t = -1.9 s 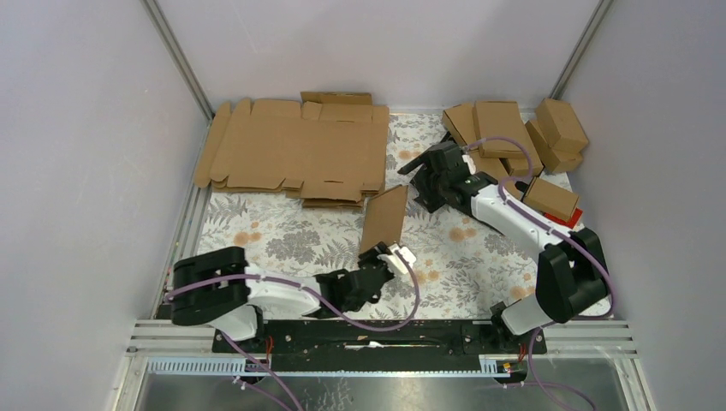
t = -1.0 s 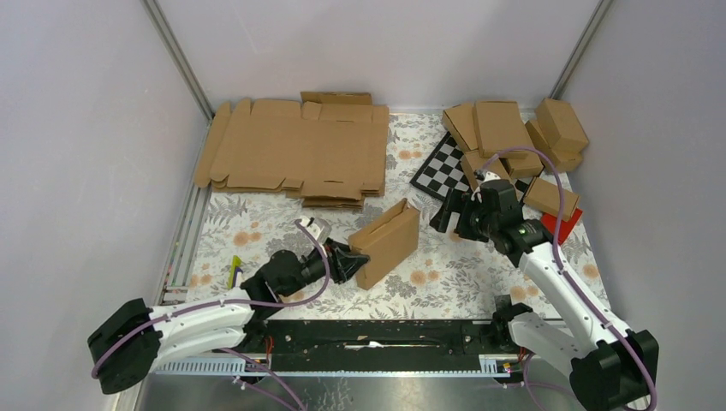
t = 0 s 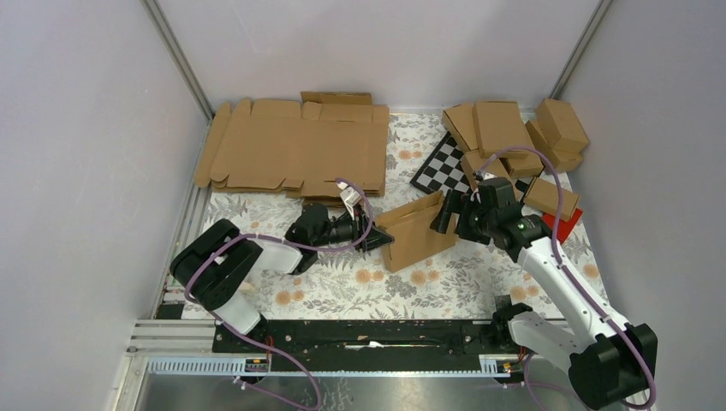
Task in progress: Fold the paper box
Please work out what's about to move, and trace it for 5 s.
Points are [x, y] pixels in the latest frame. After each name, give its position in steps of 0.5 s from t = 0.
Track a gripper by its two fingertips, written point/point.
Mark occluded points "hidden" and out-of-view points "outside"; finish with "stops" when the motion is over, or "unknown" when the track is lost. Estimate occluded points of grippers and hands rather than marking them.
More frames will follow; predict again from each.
robot's left gripper: [391, 234]/[394, 238] [389, 233]/[392, 238] [388, 236]/[391, 241] [389, 241]/[391, 246] [390, 248]/[393, 254] [390, 245]/[393, 252] [391, 246]/[394, 253] [387, 243]/[394, 256] [385, 237]/[397, 256] [387, 239]/[390, 245] [386, 240]/[389, 247]
robot's right gripper: [432, 225]/[460, 232] [437, 204]/[468, 210] [440, 187]/[469, 192] [440, 202]/[461, 203] [432, 203]/[450, 201] [442, 208]/[456, 207] [444, 203]/[457, 202] [453, 208]/[453, 208] [453, 212]/[454, 212] [457, 217]/[459, 217] [456, 221]/[457, 221]

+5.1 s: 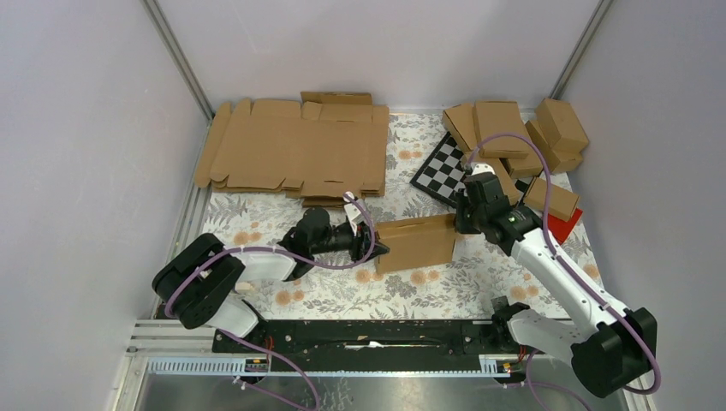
brown cardboard box: [415, 243] [417, 243] [419, 243] [419, 242] [419, 242] [413, 236] [405, 228] [404, 226] [402, 222] stops
robot's left gripper: [385, 240]/[389, 247] [389, 247]/[392, 255] [388, 244]/[392, 253] [388, 244]/[392, 252] [388, 244]/[392, 252] [382, 237]/[386, 244] [373, 231]/[378, 238] stops
robot's right gripper: [455, 221]/[457, 221] [449, 224]/[464, 225] [454, 217]/[467, 217] [458, 223]/[461, 222] [461, 222]/[461, 222] [452, 213]/[452, 213] [444, 206]/[444, 206] [442, 204]/[442, 204] [439, 210]/[448, 209] [436, 199]/[455, 197] [427, 186]/[441, 187]

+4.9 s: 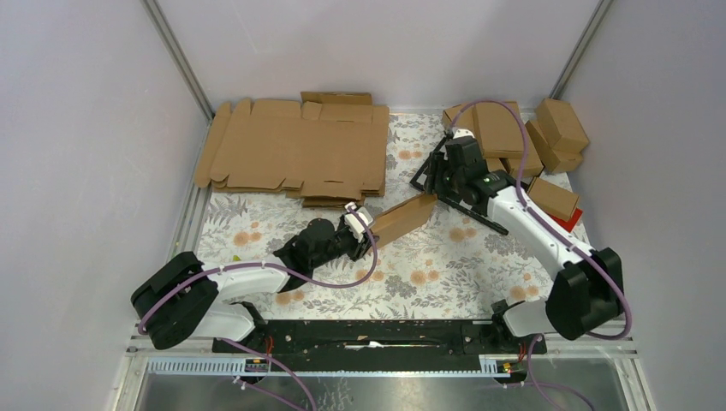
robot's right gripper: [426, 185]/[443, 186] [435, 194]/[442, 194] [437, 194]/[443, 196] [436, 193]/[446, 198] [434, 196]/[440, 205] [435, 196]/[437, 209] [445, 180]/[466, 190] [420, 202]/[433, 178] [413, 229]/[413, 202] [412, 228]/[411, 205] [411, 225]/[413, 210]

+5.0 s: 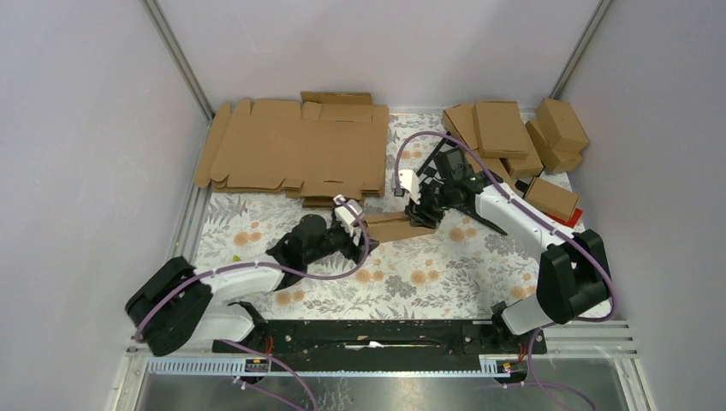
brown cardboard box: [399, 227] [400, 223] [401, 227] [403, 226] [401, 227] [402, 233] [407, 241] [406, 243] [402, 245] [398, 249] [396, 252]
robot's left gripper: [363, 224]/[378, 241] [342, 203]/[365, 214] [355, 192]/[378, 201] [358, 198]/[379, 208] [359, 201]/[378, 210] [350, 192]/[366, 197] [360, 206]/[367, 212] [358, 207]/[365, 215] stops
robot's right gripper: [411, 224]/[413, 210] [400, 228]/[409, 217] [398, 230]/[409, 219] [399, 234]/[413, 219] [399, 233]/[409, 222] [404, 238]/[413, 229] [411, 249]/[420, 241] [411, 250]/[420, 244] [408, 252]/[414, 245] stops

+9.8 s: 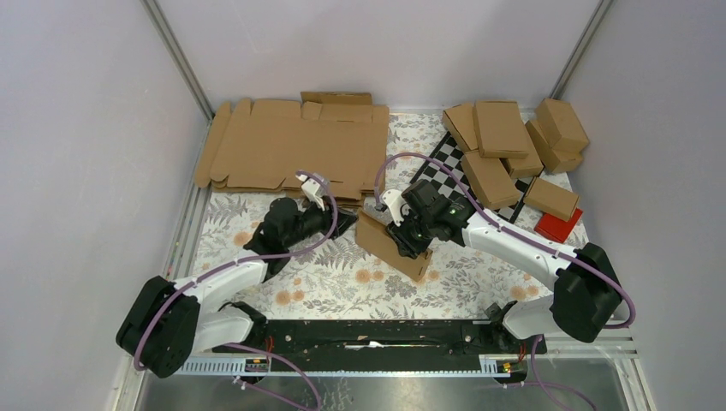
robot's left gripper: [353, 213]/[357, 215] [359, 208]/[359, 208] [359, 211]/[359, 211] [360, 212]/[360, 212] [361, 212]/[361, 212] [360, 212]/[363, 214] [348, 198]/[364, 201] [360, 206]/[365, 205] stops

